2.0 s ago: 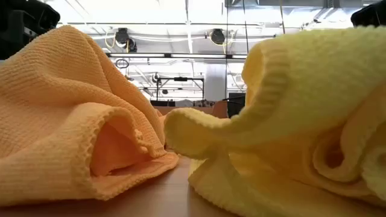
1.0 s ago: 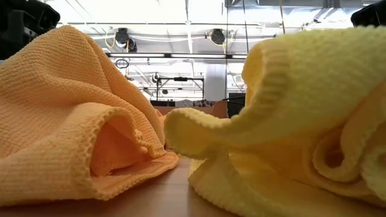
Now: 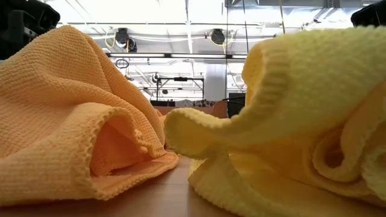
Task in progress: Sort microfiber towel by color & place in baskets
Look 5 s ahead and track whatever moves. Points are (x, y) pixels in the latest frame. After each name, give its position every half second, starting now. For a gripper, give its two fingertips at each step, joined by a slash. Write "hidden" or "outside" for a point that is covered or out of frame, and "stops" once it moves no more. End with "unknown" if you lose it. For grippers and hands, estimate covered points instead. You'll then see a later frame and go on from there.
robot's left gripper: (97, 50)/(96, 50) (97, 50)/(96, 50) (97, 50)/(96, 50) (98, 50)/(96, 50) (97, 50)/(96, 50) (98, 50)/(96, 50) (98, 50)/(96, 49) (96, 32)/(95, 31) outside outside (135, 7)/(133, 5)
robot's right gripper: (316, 51)/(316, 51) (316, 51)/(316, 51) (314, 50)/(314, 50) (314, 22)/(314, 22) outside outside outside (216, 22)/(216, 22) (210, 30)/(210, 30) (217, 49)/(217, 49) (231, 45)/(231, 45)

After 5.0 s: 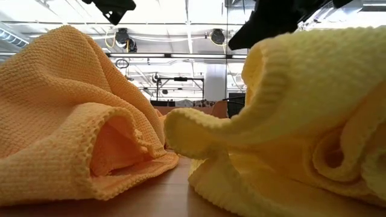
green microfiber towel: hidden hidden hidden hidden hidden hidden hidden hidden hidden (291, 85) (271, 32)
robot's left gripper: (135, 7)/(133, 5) (149, 18)/(147, 16) (161, 34)/(159, 33) (164, 32)/(163, 30) (164, 32)/(163, 30) (164, 32)/(163, 30) (164, 32)/(163, 30) (165, 31)/(164, 30) (170, 22)/(169, 21) (175, 19)/(174, 17) (192, 3)/(191, 1)
robot's right gripper: (231, 45)/(231, 45) (257, 49)/(257, 49) (274, 67)/(270, 73) (315, 99)/(309, 104) (348, 100)/(330, 102) (360, 119)/(344, 120) (367, 153)/(354, 149) (361, 157)/(359, 156) (343, 132)/(342, 132) (300, 60)/(300, 61) (269, 4)/(269, 4)

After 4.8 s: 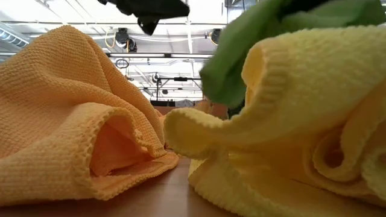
green microfiber towel: (283, 45) (253, 13) (238, 9) (225, 9) (216, 11) (213, 23) (193, 29) (144, 41) (131, 50) (147, 50) (164, 50)
robot's left gripper: (188, 10)/(187, 8) (193, 8)/(192, 7) outside outside outside outside outside (142, 20)/(143, 20) (98, 51)/(98, 51) (111, 50)/(112, 50) (165, 34)/(165, 34)
robot's right gripper: (279, 17)/(279, 17) outside outside outside outside outside outside/(241, 9) (269, 21)/(261, 30) (262, 29)/(256, 32) (246, 32)/(243, 34) (243, 37)/(240, 38)

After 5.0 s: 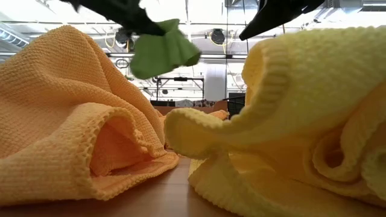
green microfiber towel: (164, 50) (176, 81) (182, 99) (183, 108) (181, 113) (180, 117) hidden hidden hidden hidden hidden
robot's left gripper: (165, 34)/(165, 34) (183, 72)/(183, 71) (186, 85)/(186, 84) (186, 98)/(188, 97) (181, 96)/(185, 94) (185, 98)/(187, 98) (183, 115)/(184, 116) (186, 89)/(189, 89) (186, 117)/(187, 118) (188, 105)/(189, 105) (175, 69)/(175, 68)
robot's right gripper: (243, 37)/(240, 38) (248, 43)/(246, 44) (251, 51)/(249, 51) (251, 51)/(249, 51) (252, 51)/(249, 51) (253, 51)/(250, 52) (253, 51)/(250, 52) (253, 51)/(250, 52) (257, 63)/(254, 62) (258, 64)/(255, 64) (257, 57)/(254, 58)

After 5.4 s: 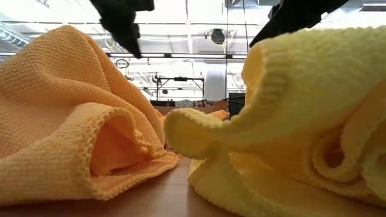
green microfiber towel: hidden hidden hidden hidden hidden (133, 93) (152, 69) (168, 39) (178, 17) (178, 13) (176, 12)
robot's left gripper: (138, 58)/(137, 57) (79, 99)/(71, 97) (45, 117)/(30, 119) (33, 146)/(14, 150) (58, 133)/(56, 133) (127, 68)/(126, 68) (148, 43)/(147, 43) (161, 2)/(161, 2) outside outside outside
robot's right gripper: (255, 43)/(251, 46) (248, 39)/(243, 45) (243, 36)/(238, 45) (243, 38)/(238, 45) (235, 34)/(231, 41) (175, 26)/(181, 33) (163, 23)/(175, 33) (180, 66)/(194, 66) (204, 73)/(214, 53) (220, 75)/(215, 40) (205, 67)/(199, 32)

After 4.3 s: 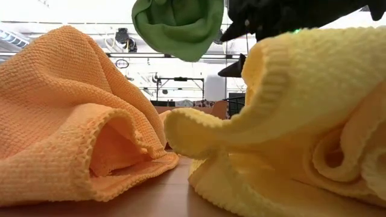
green microfiber towel: (179, 13) (177, 13) (175, 12) (178, 19) (178, 25) (174, 32) (173, 36) (171, 36) (172, 35) (175, 41) (176, 50)
robot's left gripper: outside outside outside outside outside outside (163, 12)/(163, 12) (162, 13)/(162, 13) outside (166, 6)/(165, 6) (152, 32)/(149, 32)
robot's right gripper: (220, 73)/(221, 41) (210, 70)/(203, 34) (202, 58)/(196, 20) (204, 53)/(198, 11) (201, 69)/(194, 37) (195, 37)/(195, 34) (196, 17)/(198, 1) (195, 7)/outside (187, 7)/outside (188, 22)/(190, 14) (185, 28)/(185, 28)

